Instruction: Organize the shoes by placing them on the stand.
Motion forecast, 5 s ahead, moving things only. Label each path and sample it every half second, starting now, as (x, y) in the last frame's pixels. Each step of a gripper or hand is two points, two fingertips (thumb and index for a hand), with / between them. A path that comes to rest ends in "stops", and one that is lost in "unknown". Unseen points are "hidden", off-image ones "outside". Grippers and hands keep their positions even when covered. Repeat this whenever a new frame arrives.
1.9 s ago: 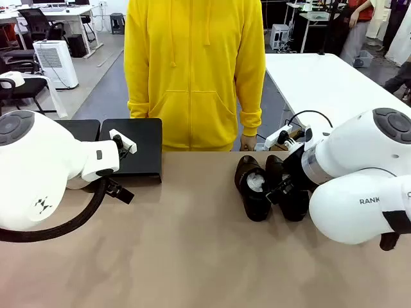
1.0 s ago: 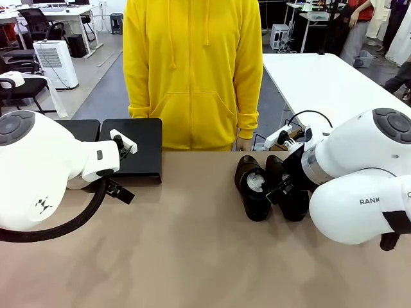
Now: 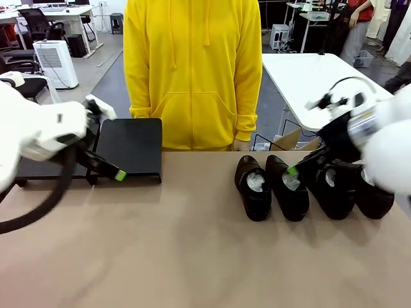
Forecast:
black leather shoe: (328, 187) (328, 187) (328, 187) (327, 187) (328, 181) (296, 134) (249, 94) (226, 86) (219, 79) (216, 77) (214, 77)
brown wooden shoe brush: hidden hidden hidden hidden hidden hidden hidden (165, 83) (201, 64) stops
hand on the left: outside outside outside outside outside outside outside (167, 78)/(173, 89) (203, 58)/(213, 58) (209, 53)/(218, 48) (208, 53)/(215, 48)
hand on the right: (233, 153)/(240, 158) (233, 153)/(240, 158) (247, 146)/(252, 148) (278, 161)/(300, 159) (305, 169)/(337, 163) (273, 133)/(292, 134) (230, 106)/(244, 110) (215, 99)/(225, 102) (215, 96)/(222, 96) stops
robot's left gripper: (122, 177)/(100, 162) (77, 150)/(62, 141) (76, 148)/(62, 141) (72, 148)/(57, 141) stops
robot's right gripper: (312, 158)/(290, 171) (361, 146)/(346, 154) (382, 140)/(370, 146) (380, 144)/(367, 151) (381, 144)/(368, 151) (380, 144)/(367, 152) (374, 146)/(366, 150) (372, 144)/(365, 149) (337, 139)/(324, 142) (307, 148)/(290, 150) (311, 149)/(294, 150)

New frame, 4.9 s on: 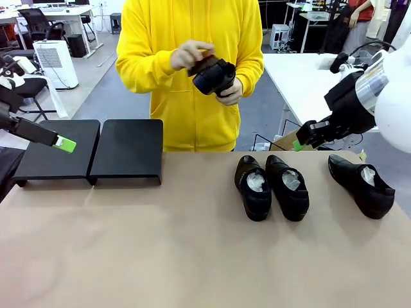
black leather shoe: (253, 187) (253, 187) (253, 187) (253, 187) (253, 187) (253, 187) (253, 187) (252, 187) (250, 187) (231, 170) (207, 204)
black leather shoe: (214, 77) (215, 79) (216, 80) (214, 76) (214, 74) (213, 71) (213, 74) (216, 83) (218, 89) (219, 82) (223, 79)
brown wooden shoe brush: (202, 63) (207, 63) (210, 62) (205, 58) (202, 57) (199, 56) (190, 62) (187, 69) (187, 81) (191, 74) (196, 69)
hand on the left: (207, 53)/(214, 47) (211, 55)/(220, 50) (214, 55)/(224, 52) (207, 49)/(217, 45) (204, 48)/(213, 44) (200, 47)/(209, 43) (192, 51)/(198, 54) (191, 57)/(197, 64) (191, 67)/(198, 73) (195, 60)/(202, 67) (200, 55)/(207, 62)
hand on the right: (216, 96)/(222, 94) (217, 97)/(223, 95) (217, 98)/(223, 96) (215, 96)/(220, 94) (217, 95)/(221, 92) (219, 94)/(222, 90) (226, 84)/(225, 86) (234, 70)/(230, 82) (232, 65)/(229, 81) (230, 58)/(228, 73) (233, 55)/(231, 69)
robot's right gripper: (312, 146)/(295, 148) (301, 167)/(282, 169) (279, 174)/(262, 176) (277, 176)/(260, 178) (281, 178)/(265, 179) (271, 184)/(255, 184) (273, 189)/(257, 189) (268, 194)/(259, 194) (264, 192)/(263, 192) (241, 180)/(240, 180) (208, 232)/(206, 232)

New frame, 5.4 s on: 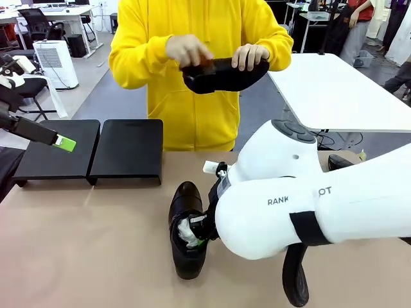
black leather shoe: (188, 230) (190, 238) stops
black leather shoe: (225, 76) (224, 78) (223, 79) (224, 81) (225, 84) (221, 77) (216, 67) (222, 68) (227, 69) (232, 70) (239, 71)
brown wooden shoe brush: (201, 64) (202, 66) (199, 72) (193, 79) (203, 72) (204, 65) (202, 58) (205, 58) (208, 58) (210, 59) (211, 62)
hand on the left: (204, 51)/(212, 57) (206, 52)/(214, 58) (204, 59)/(212, 65) (196, 64)/(204, 71) (208, 58)/(216, 63) (206, 54)/(214, 54) (200, 50)/(206, 46) (203, 49)/(210, 46) (207, 48)/(215, 47) (209, 49)/(218, 48) (211, 51)/(220, 49)
hand on the right: (236, 53)/(234, 67) (237, 55)/(235, 70) (234, 56)/(233, 71) (237, 59)/(236, 73) (240, 62)/(238, 77) (234, 71)/(229, 82) (227, 83)/(218, 89) (233, 84)/(214, 81) (239, 84)/(209, 74) (240, 83)/(209, 71) (238, 80)/(213, 72)
robot's left gripper: (72, 147)/(57, 140) (72, 147)/(57, 140) (72, 147)/(57, 140) (72, 147)/(57, 140) (72, 147)/(57, 140) (74, 148)/(59, 141) (120, 172)/(95, 173) (122, 175)/(95, 177) (181, 236)/(142, 226) (214, 235)/(171, 227) (223, 246)/(181, 240)
robot's right gripper: (202, 243)/(201, 243) (206, 249)/(198, 248) (213, 239)/(188, 235) (220, 240)/(186, 235) (220, 239)/(186, 234) (241, 217)/(208, 208) (309, 176)/(279, 156) stops

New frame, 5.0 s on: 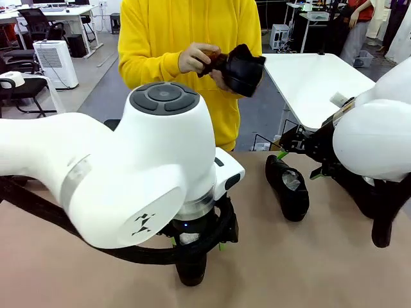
black leather shoe: (189, 239) (189, 239) (187, 242) (187, 242) (187, 242) (189, 236) (192, 230) (195, 223) (135, 154) (87, 118) (69, 121)
black leather shoe: (239, 71) (234, 73) (224, 75) (232, 78) (226, 78) (231, 78) (239, 78) (247, 77) (252, 73) (252, 73) (246, 80)
brown wooden shoe brush: (211, 62) (208, 62) (206, 56) (205, 71) (211, 64) (214, 64) (215, 68) (216, 71) (220, 71) (221, 69) (218, 69)
hand on the left: (211, 51)/(220, 49) (210, 49)/(219, 48) (209, 44)/(218, 43) (210, 58)/(219, 61) (218, 50)/(228, 49) (218, 52)/(228, 50) (217, 57)/(226, 56) (215, 62)/(224, 61) (219, 61)/(225, 67) (219, 58)/(226, 62) (220, 56)/(230, 58)
hand on the right: (238, 80)/(213, 72) (233, 81)/(210, 78) (225, 83)/(203, 88) (241, 85)/(225, 99) (243, 81)/(224, 101) (246, 81)/(225, 99) (249, 81)/(227, 97) (253, 82)/(229, 94) (252, 82)/(230, 89) (250, 82)/(232, 85) (249, 86)/(230, 95)
robot's left gripper: (223, 246)/(181, 240) (237, 253)/(197, 251) (238, 247)/(200, 245) (234, 229)/(197, 232) (229, 233)/(194, 240) (218, 242)/(196, 245) (206, 245)/(202, 246) (213, 235)/(212, 235) (147, 164)/(145, 163) (86, 129)/(84, 129) (68, 135)/(67, 134)

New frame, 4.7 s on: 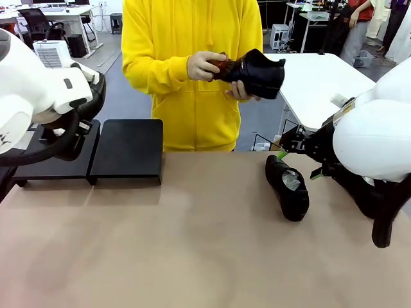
black leather shoe: (74, 117) (65, 124) (57, 116) (43, 124) (43, 136) (42, 140) (41, 141) stops
black leather shoe: (251, 74) (242, 85) (241, 85) (243, 83) (245, 79) (236, 77) (239, 91) (233, 98) (258, 124) (291, 155) (324, 187)
brown wooden shoe brush: (220, 67) (217, 69) (218, 76) (220, 74) (214, 80) (220, 74) (186, 76) (171, 85) (178, 90) (188, 94) (197, 99)
hand on the left: (218, 56)/(226, 58) (222, 56)/(232, 57) (224, 64)/(233, 65) (225, 61)/(235, 62) (213, 66)/(223, 67) (220, 63)/(225, 70) (187, 66)/(192, 76) (173, 75)/(179, 87) (180, 81)/(184, 94) (190, 86)/(192, 99) (200, 90)/(200, 105)
hand on the right: (250, 82)/(233, 83) (248, 89)/(229, 103) (239, 74)/(241, 103) (237, 69)/(245, 101) (245, 80)/(233, 96) (239, 84)/(219, 92) (241, 81)/(225, 99) (231, 78)/(224, 100) (250, 103)/(253, 118) (276, 135)/(290, 141) (302, 167)/(328, 164)
robot's left gripper: (76, 131)/(74, 130) (70, 135)/(69, 135) (61, 130)/(60, 130) (44, 132)/(43, 132) (50, 142)/(49, 142) (47, 145)/(46, 144) (47, 145)/(46, 145) (50, 143)/(39, 141) (49, 130)/(30, 127) (51, 135)/(32, 133) (64, 130)/(46, 128)

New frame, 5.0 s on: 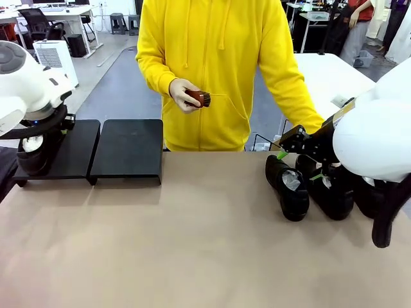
black leather shoe: (362, 187) (362, 187) (362, 187) (362, 187) (362, 187) (362, 187) (369, 176) (320, 143) (234, 96) (212, 86) (210, 87)
brown wooden shoe brush: (197, 99) (198, 100) (182, 103) (179, 104) (187, 103) (195, 103) (191, 103) (183, 103) (171, 102) (170, 97) (193, 79)
hand on the left: (200, 90)/(200, 105) (200, 91)/(201, 106) (184, 94)/(186, 109) (181, 95)/(182, 110) (189, 95)/(190, 109) (196, 94)/(198, 109) (193, 96)/(192, 111) (184, 95)/(184, 111) (171, 93)/(174, 109) (170, 88)/(173, 103) (192, 69)/(200, 71)
hand on the right: (302, 167)/(328, 164) (303, 162)/(328, 161) (255, 153)/(265, 155) (254, 152)/(262, 154) (293, 156)/(308, 156) (333, 161)/(354, 159) (339, 154)/(362, 150) (297, 134)/(317, 131) (223, 106)/(236, 105) (206, 102)/(217, 100) (210, 102)/(217, 99)
robot's left gripper: (64, 130)/(46, 128) (68, 147)/(48, 147) (66, 151)/(45, 152) stops
robot's right gripper: (310, 176)/(281, 156) (312, 176)/(280, 157) (324, 189)/(286, 176) (322, 189)/(285, 175) (327, 177)/(287, 171) (309, 171)/(273, 173) (328, 172)/(288, 175) (331, 174)/(290, 178) (318, 170)/(281, 176) (288, 176)/(258, 181) (287, 185)/(258, 189)

